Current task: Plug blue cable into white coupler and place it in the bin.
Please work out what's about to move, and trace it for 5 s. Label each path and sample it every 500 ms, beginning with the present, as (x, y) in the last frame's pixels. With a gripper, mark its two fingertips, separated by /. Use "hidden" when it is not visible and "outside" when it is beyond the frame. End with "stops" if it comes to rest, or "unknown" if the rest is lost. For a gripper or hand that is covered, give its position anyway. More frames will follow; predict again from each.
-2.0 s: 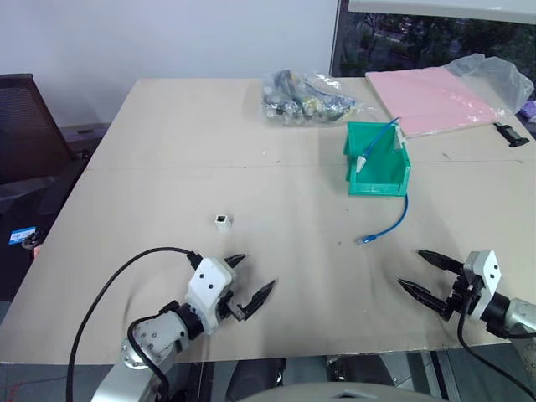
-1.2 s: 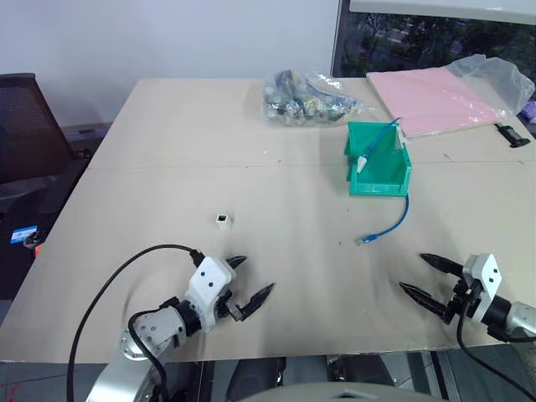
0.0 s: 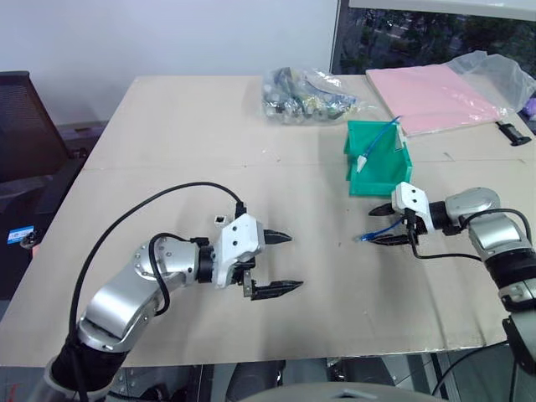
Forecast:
blue network cable: (395, 224) (385, 225) (362, 236) (364, 237) (364, 225) (375, 218) (393, 197) (401, 191) (400, 186) (398, 180) (392, 174)
white coupler: (224, 222) (224, 222) hidden hidden hidden hidden hidden hidden hidden (224, 222) (246, 223)
left gripper: (292, 239)/(304, 282) (285, 236)/(298, 277) (294, 226)/(302, 265) (304, 227)/(309, 263) (313, 240)/(317, 245) (332, 243)/(335, 246) (353, 229)/(356, 232) (357, 229)/(360, 232) (289, 225)/(307, 229) (221, 222)/(255, 225) (231, 222)/(261, 228)
right gripper: (368, 214)/(367, 240) (351, 240)/(352, 245) (331, 230)/(330, 258) (357, 248)/(345, 281) (373, 256)/(355, 292) (374, 252)/(356, 285) (359, 221)/(357, 232) (357, 214)/(354, 218) (356, 206)/(354, 210) (355, 199)/(354, 203) (347, 198)/(345, 203)

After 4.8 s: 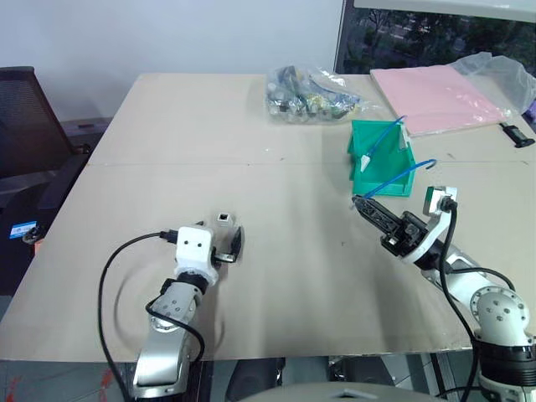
blue network cable: (397, 177) (384, 171) (373, 170) (367, 185) (368, 194) (373, 194) (377, 188) (379, 188) (377, 195) (370, 198) (363, 192)
white coupler: (224, 222) (279, 225) (326, 235) (332, 250) (333, 250) (334, 250) (334, 251) (334, 252) (333, 252) (332, 253) (335, 249)
left gripper: (204, 221)/(240, 226) (271, 223)/(292, 231) (329, 231)/(335, 244) (336, 246)/(340, 260) (336, 245)/(341, 260) (337, 245)/(341, 260) (337, 246)/(340, 262) (336, 247)/(340, 263) (336, 247)/(340, 262) (336, 248)/(340, 263) (334, 244)/(340, 260)
right gripper: (353, 196)/(352, 200) (339, 200)/(336, 206) (328, 210)/(325, 218) (330, 230)/(328, 239) (329, 237)/(328, 245) (335, 234)/(333, 242) (335, 227)/(332, 235) (333, 229)/(331, 237) (335, 237)/(332, 245) (332, 241)/(330, 249) (333, 237)/(331, 245)

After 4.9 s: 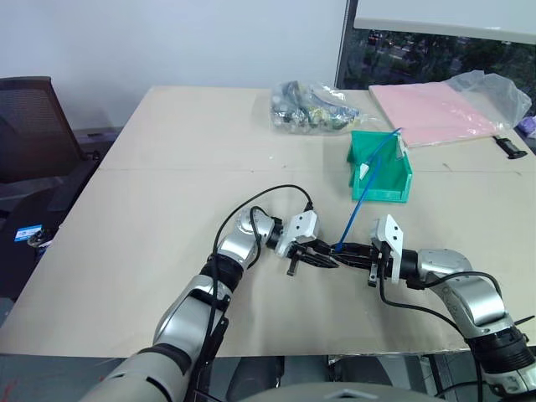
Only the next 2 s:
blue network cable: (361, 200) (373, 158) (385, 116) (391, 103) (386, 133)
white coupler: (332, 257) (346, 216) (361, 175) (369, 156) (367, 171)
left gripper: (335, 251)/(340, 266) (328, 215)/(342, 233) (320, 178)/(344, 200) (300, 167)/(330, 190) (262, 195)/(293, 214)
right gripper: (330, 245)/(328, 254) (346, 202)/(344, 209) (362, 158)/(359, 164) (387, 140)/(379, 150) (426, 161)/(405, 183)

